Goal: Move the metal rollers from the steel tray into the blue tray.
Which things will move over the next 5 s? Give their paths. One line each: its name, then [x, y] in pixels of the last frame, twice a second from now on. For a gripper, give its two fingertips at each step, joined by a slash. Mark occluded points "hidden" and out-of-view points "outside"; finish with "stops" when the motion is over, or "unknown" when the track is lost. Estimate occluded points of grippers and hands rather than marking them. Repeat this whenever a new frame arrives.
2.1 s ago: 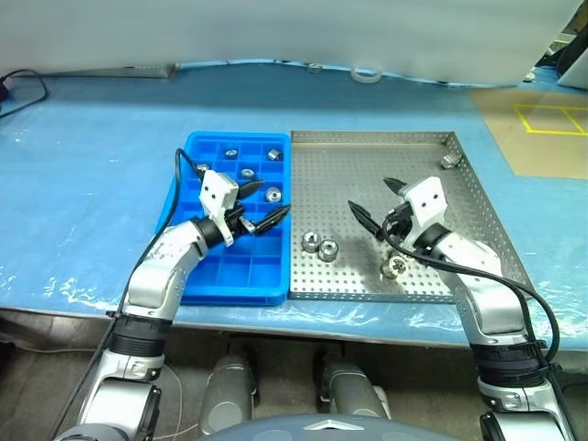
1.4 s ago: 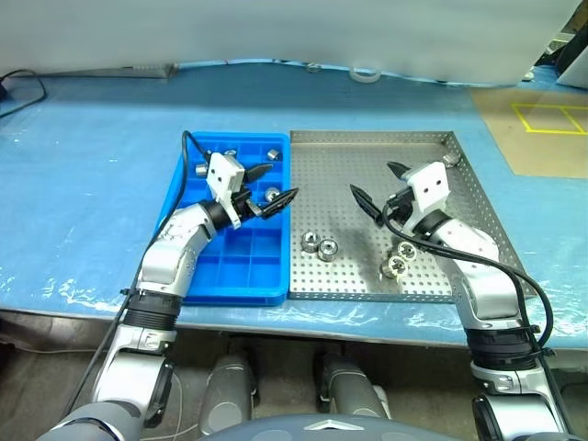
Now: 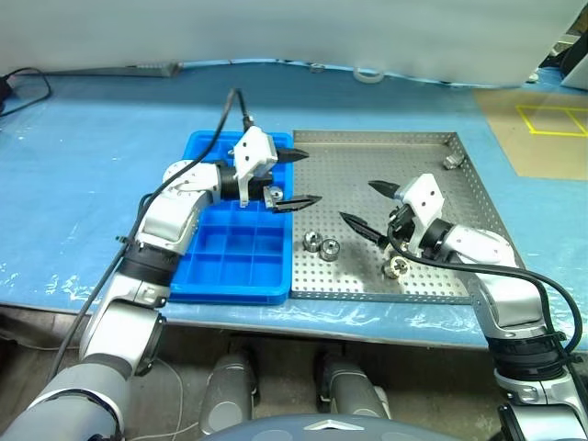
metal roller: [312, 242] [313, 241] [307, 239] [303, 238] [304, 228] [305, 215] [302, 188] [298, 152] [325, 155] [321, 155] [319, 155]
metal roller: [330, 250] [330, 250] [324, 248] [322, 248] [321, 235] [319, 219] [315, 194] [304, 170] [332, 175] [328, 175] [325, 175]
metal roller: [398, 267] [396, 267] [388, 265] [384, 264] [386, 264] [388, 264] stops
left gripper: [310, 154]/[322, 198] [333, 209]/[320, 249] [338, 225]/[317, 260] [319, 233]/[311, 266] [321, 224]/[315, 251] [325, 212]/[319, 232] [318, 182]/[320, 195] [303, 144]/[314, 149] [331, 150]/[344, 152] [327, 150]/[339, 152] [324, 151]/[336, 152]
right gripper: [339, 212]/[367, 182] [346, 223]/[377, 195] [351, 230]/[383, 204] [353, 230]/[388, 206] [353, 228]/[389, 205] [353, 228]/[389, 204] [346, 219]/[381, 196] [330, 200]/[365, 179] [328, 182]/[367, 166] [321, 181]/[358, 164] [316, 180]/[351, 159]

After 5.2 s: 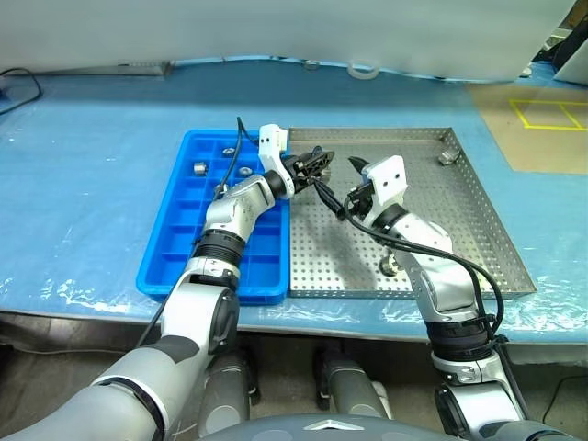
metal roller: [318, 155] [323, 151] [328, 147] [331, 146] [332, 146] [338, 146] [342, 145] [344, 146] [326, 145] [328, 144] [291, 152]
metal roller: [324, 175] [329, 172] [334, 169] [338, 167] [341, 165] [348, 165] [350, 165] [352, 166] [371, 174] [395, 153] [370, 188]
left gripper: [323, 151]/[334, 152] [328, 147]/[339, 148] [333, 144]/[346, 143] [336, 143]/[349, 141] [336, 143]/[349, 141] [341, 144]/[353, 142] [343, 143]/[355, 143] [346, 144]/[358, 145] [328, 141]/[339, 142] [329, 140]/[340, 140] [292, 146]/[304, 157]
right gripper: [313, 179]/[348, 157] [315, 182]/[348, 160] [316, 175]/[350, 153] [321, 170]/[349, 153] [329, 168]/[347, 159] [338, 170]/[353, 157] [341, 170]/[355, 157] [343, 172]/[357, 158] [365, 182]/[375, 166] [386, 159]/[402, 147] [360, 192]/[376, 183]

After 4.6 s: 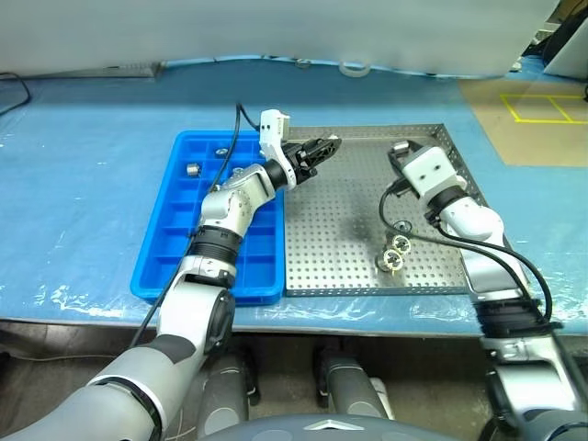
metal roller: [330, 143] [281, 154] [234, 177] [200, 190] hidden hidden [200, 208] hidden hidden hidden [196, 208]
metal roller: [401, 148] [363, 198] [353, 204] [342, 183] [336, 176] [337, 177] [326, 177] [324, 189] [323, 189] [322, 186] [322, 183]
metal roller: [390, 260] [396, 262] [393, 263] [402, 266] [405, 267] [405, 268] [404, 268] [403, 267] stops
metal roller: [400, 244] hidden hidden hidden hidden hidden [415, 253] [415, 252] [413, 251] stops
left gripper: [331, 140]/[342, 140] [282, 147]/[294, 162] [234, 172]/[245, 185] [199, 186]/[212, 194] [183, 191]/[205, 199] [192, 191]/[217, 199] [266, 190]/[279, 197] [301, 164]/[312, 163] [313, 165]/[322, 159] [321, 175]/[329, 165] [328, 181]/[335, 169]
right gripper: [390, 153]/[408, 141] [353, 201]/[368, 193] [344, 208]/[360, 199] [332, 186]/[350, 178] [326, 180]/[344, 172] [327, 180]/[345, 172] [316, 183]/[334, 171] [314, 196]/[330, 182] [313, 196]/[330, 181] [312, 192]/[329, 176] [313, 190]/[331, 173]

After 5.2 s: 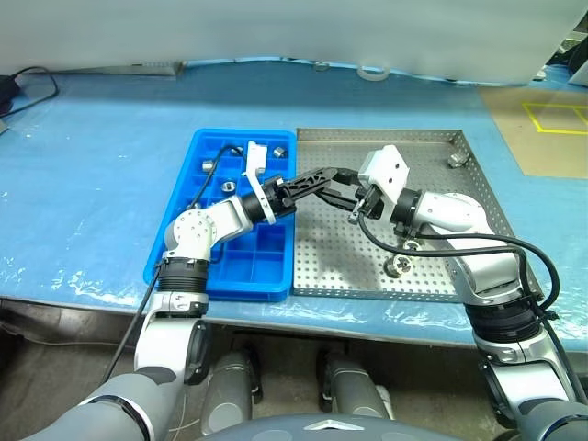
metal roller: [196, 208] [196, 208] [197, 208] [196, 208] [195, 208] hidden [213, 202] [216, 201] [213, 204] hidden [191, 211]
metal roller: [324, 182] [324, 180] [322, 171] [322, 172] [309, 183] [251, 195] [204, 223] [192, 249] [196, 258] [198, 258] hidden
metal roller: [399, 266] [399, 265] [400, 266] [400, 266] [400, 266] [407, 269] [414, 273] [416, 274] [414, 273] [413, 272] [395, 263]
metal roller: [411, 249] [411, 249] [411, 249] [411, 250] [411, 251] [418, 254] [425, 258] [428, 260] [426, 259] [424, 258] [405, 247]
metal roller: hidden hidden hidden [414, 235] [414, 235] [421, 239] [428, 242] hidden hidden [428, 242] [406, 232]
left gripper: [329, 182]/[337, 170] [330, 180]/[338, 169] [326, 170]/[333, 160] [326, 171]/[332, 161] [314, 181]/[321, 173] [254, 190]/[269, 192] [202, 213]/[221, 224] [189, 235]/[211, 248] [202, 223]/[230, 242] [260, 190]/[281, 214] [305, 198]/[322, 221]
right gripper: [315, 190]/[333, 172] [316, 189]/[333, 171] [311, 181]/[327, 157] [315, 184]/[335, 155] [327, 205]/[344, 174] [315, 198]/[333, 168] [306, 194]/[322, 163] [300, 197]/[316, 165] [305, 199]/[321, 168] [347, 210]/[365, 181] [407, 227]/[433, 200]

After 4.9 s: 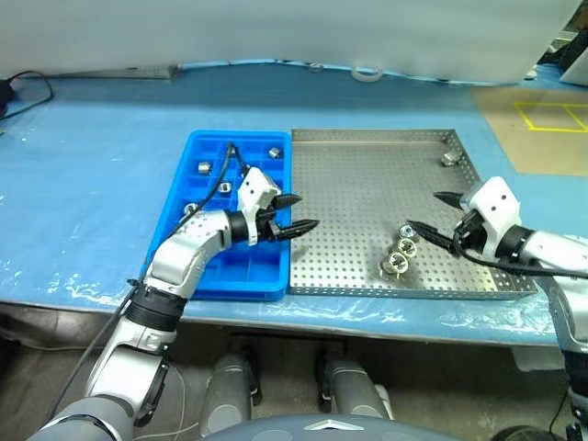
metal roller: [396, 264] [390, 260] [392, 260] [397, 250] [403, 255] [399, 252] [388, 246] [371, 229] stops
metal roller: [406, 248] [399, 244] [402, 244] [406, 236] [413, 241] [409, 239] [404, 237] hidden [390, 230] stops
left gripper: [302, 198]/[320, 221] [314, 198]/[332, 221] [311, 200]/[330, 224] [305, 203]/[324, 225] stops
right gripper: [406, 220]/[433, 194] [411, 252]/[434, 222] [390, 267]/[405, 233] [379, 255]/[391, 222] [394, 220]/[413, 186] [413, 254]/[428, 219] [391, 248]/[405, 214] [356, 232]/[370, 200] [390, 233]/[401, 198] [379, 236]/[390, 200] [384, 234]/[391, 203]

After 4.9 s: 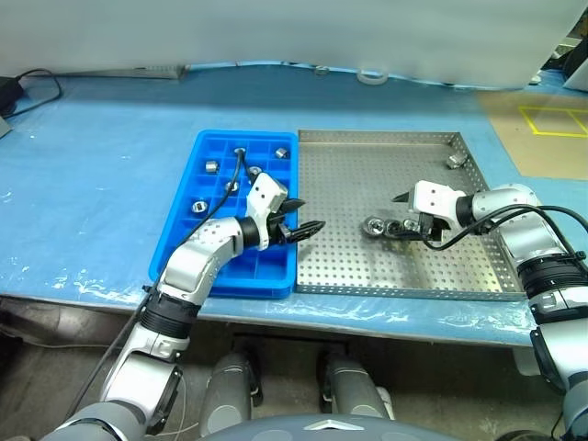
metal roller: [374, 227] [374, 232] [366, 200] [359, 195] [355, 192] [353, 192] [352, 189] [343, 178] [318, 153] [258, 168] [229, 208]
metal roller: [393, 228] [393, 227] [385, 202] [379, 196] [375, 193] [372, 195] [370, 195] [367, 190] [367, 200] [369, 209] [360, 213]
metal roller: [412, 226] hidden hidden hidden [395, 192] [392, 193] [390, 194] [388, 190] [388, 199] [388, 208] [379, 212]
left gripper: [306, 201]/[326, 222] [305, 202]/[325, 223] [329, 191]/[348, 211] [340, 198]/[355, 208] [349, 199]/[361, 201] [353, 193]/[363, 188] [352, 190]/[362, 186] [344, 173]/[355, 177] [314, 144]/[329, 154] [255, 163]/[269, 169] [228, 203]/[242, 207]
right gripper: [383, 234]/[391, 199] [386, 232]/[390, 219] [380, 209]/[383, 194] [376, 203]/[379, 186] [373, 200]/[374, 182] [370, 201]/[371, 182] [367, 201]/[369, 183] [367, 195]/[369, 178] [367, 204]/[370, 188] [369, 213]/[372, 198] [361, 218]/[363, 202]

